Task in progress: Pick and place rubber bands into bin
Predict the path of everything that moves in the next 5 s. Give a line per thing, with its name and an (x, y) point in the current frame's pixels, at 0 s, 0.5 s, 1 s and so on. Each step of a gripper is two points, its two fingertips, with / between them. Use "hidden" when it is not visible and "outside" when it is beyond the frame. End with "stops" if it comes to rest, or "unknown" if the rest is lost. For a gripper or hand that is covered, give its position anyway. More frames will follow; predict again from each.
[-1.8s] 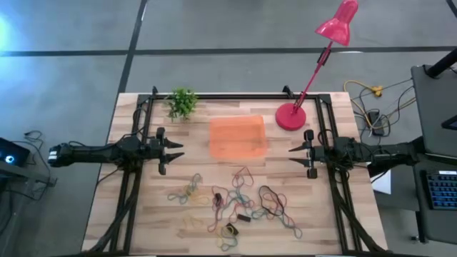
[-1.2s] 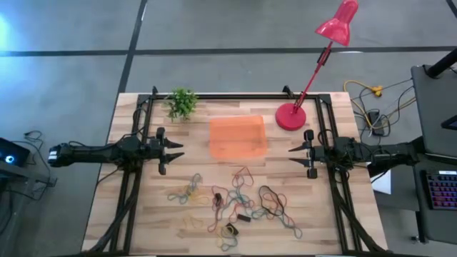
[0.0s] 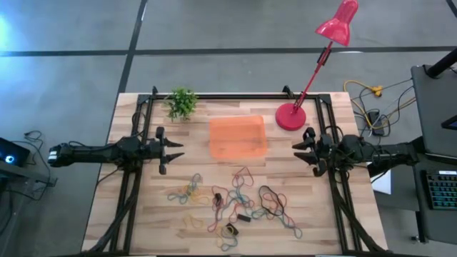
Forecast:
black rubber band: (271, 201) (271, 201) (271, 201) (271, 201) (271, 201) (271, 201) (271, 201) (271, 201) (271, 200) (265, 187) (256, 149)
robot's left gripper: (185, 148)/(185, 155) (185, 148)/(185, 155) (181, 142)/(181, 148) (173, 136)/(172, 143) (199, 151)/(198, 158) (204, 163)/(203, 170) stops
robot's right gripper: (292, 153)/(291, 148) (289, 160)/(287, 155) (279, 166)/(277, 160) (263, 167)/(261, 160) (270, 168)/(269, 162) (271, 182)/(270, 177) (263, 189)/(263, 185) (264, 187)/(264, 184) (264, 185)/(264, 184) (254, 177)/(254, 177) (249, 134)/(249, 134)

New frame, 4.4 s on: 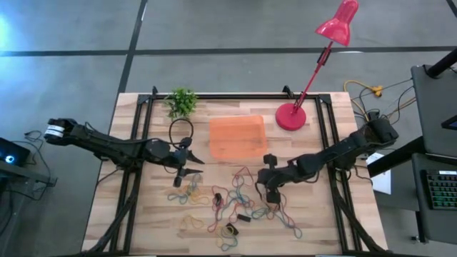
black rubber band: (267, 195) (258, 157) (252, 133) (251, 132) stops
robot's left gripper: (205, 164)/(203, 171) (205, 164)/(204, 171) (205, 164)/(204, 171) (204, 165)/(203, 172) (204, 165)/(203, 171) (202, 166)/(201, 173) (196, 168)/(196, 174) (190, 179)/(191, 184) stops
robot's right gripper: (257, 181)/(257, 181) (249, 143)/(249, 143) (249, 117)/(249, 117) (251, 119)/(251, 119) (251, 127)/(252, 122) (247, 154)/(247, 147) (250, 174)/(248, 168) (257, 174)/(255, 169) (261, 170)/(260, 166) stops

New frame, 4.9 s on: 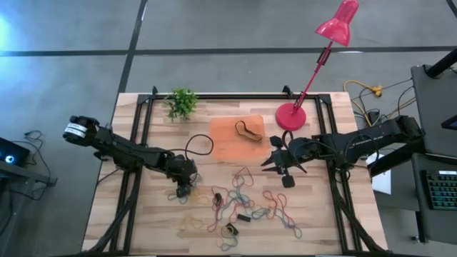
blue rubber band: (182, 193) (182, 192) (192, 183) (203, 173) (213, 163) (219, 147) (225, 131) (226, 127) (226, 130) stops
yellow rubber band: (189, 190) (190, 189) (193, 188) (196, 187) stops
robot's left gripper: (191, 182)/(192, 185) (192, 182)/(192, 182) (198, 177)/(198, 177) (206, 170)/(206, 170) (212, 159)/(212, 159) (214, 136)/(214, 136) (224, 121)/(224, 121) (225, 118)/(225, 118) (221, 119)/(222, 121) (213, 143)/(213, 146) (200, 168)/(199, 172)

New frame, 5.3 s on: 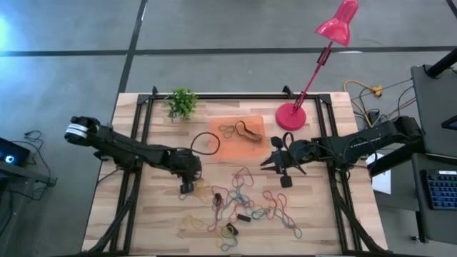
yellow rubber band: (203, 194) (203, 194) (203, 193) (204, 192) (208, 179) (212, 163) (216, 147) (222, 134) (222, 134) (226, 138) (226, 138)
robot's left gripper: (197, 175)/(198, 179) (198, 175)/(199, 179) (199, 177)/(199, 181) (201, 177)/(201, 177) (205, 172)/(205, 172) (211, 164)/(211, 164) (217, 141)/(217, 141) (222, 127)/(222, 127) (222, 122)/(222, 122) (222, 123)/(224, 128) (220, 149)/(220, 155)

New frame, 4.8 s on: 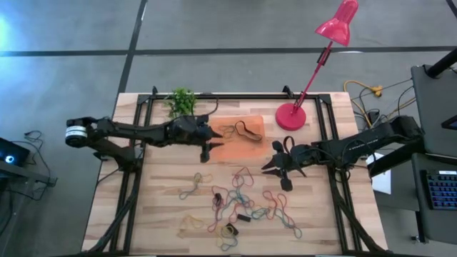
blue rubber band: (227, 131) (227, 131) (227, 131) (227, 131) (227, 131) (227, 131) (227, 131) (226, 130) (221, 136) stops
robot's left gripper: (223, 138)/(224, 144) (215, 157)/(215, 163) (209, 158)/(209, 164) (208, 156)/(207, 162) (205, 154)/(204, 160) stops
robot's right gripper: (262, 173)/(261, 171) (255, 184)/(254, 182) (247, 179)/(248, 177) (246, 177)/(248, 171) (248, 174)/(250, 169) (249, 173)/(252, 168) (248, 173)/(251, 168) (246, 173)/(249, 168) (247, 172)/(249, 169) (248, 168)/(248, 168) (245, 162)/(245, 162)

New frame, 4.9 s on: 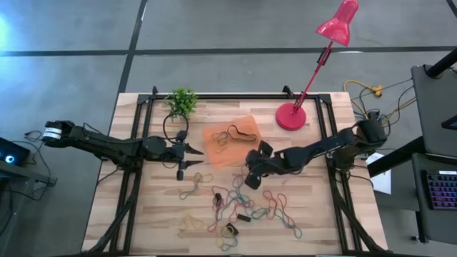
red rubber band: (243, 175) (240, 167) (241, 152) (244, 138) (245, 133) stops
yellow rubber band: (204, 178) (204, 178) (204, 178) (204, 178) (204, 178) (204, 178) (204, 178) (204, 178) (203, 178) (203, 176) (207, 166)
robot's left gripper: (204, 154)/(203, 160) (204, 154)/(203, 160) (204, 154)/(204, 160) (204, 154)/(204, 160) (204, 154)/(204, 160) (200, 168)/(198, 174) (202, 174)/(201, 179) (200, 174)/(199, 179) (199, 176)/(199, 177) (202, 175)/(202, 175) (207, 166)/(207, 166)
robot's right gripper: (246, 164)/(246, 164) (239, 158)/(239, 158) (239, 146)/(239, 146) (243, 128)/(243, 128) (245, 133)/(247, 128) (245, 168)/(245, 161) (248, 177)/(247, 171) stops

